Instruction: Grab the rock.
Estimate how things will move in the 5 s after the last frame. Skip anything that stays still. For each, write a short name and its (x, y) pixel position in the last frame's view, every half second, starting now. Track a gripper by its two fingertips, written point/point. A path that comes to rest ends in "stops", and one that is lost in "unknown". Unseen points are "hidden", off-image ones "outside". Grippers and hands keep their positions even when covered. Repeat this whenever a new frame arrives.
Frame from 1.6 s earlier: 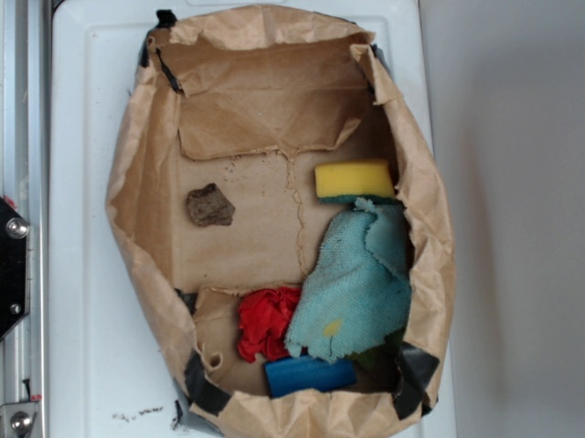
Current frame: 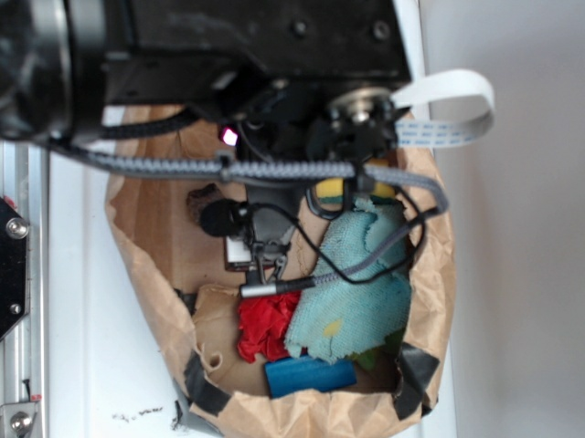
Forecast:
black robot gripper: (254, 248)/(258, 164) (230, 255)/(235, 170) (205, 261)/(213, 176) (180, 268)/(191, 181) (186, 268)/(197, 181) (225, 255)/(229, 171) (236, 230)/(238, 157) (211, 245)/(218, 171) (201, 251)/(210, 180) (215, 243)/(219, 183) (229, 235)/(229, 186)

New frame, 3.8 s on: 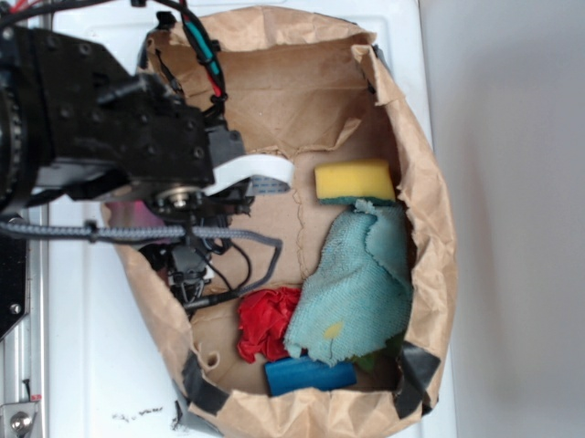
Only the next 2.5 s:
black robot gripper: (196, 254)/(207, 179) (209, 246)/(216, 182) (223, 238)/(225, 185) (212, 238)/(216, 197) (200, 244)/(206, 206) (221, 245)/(226, 207)

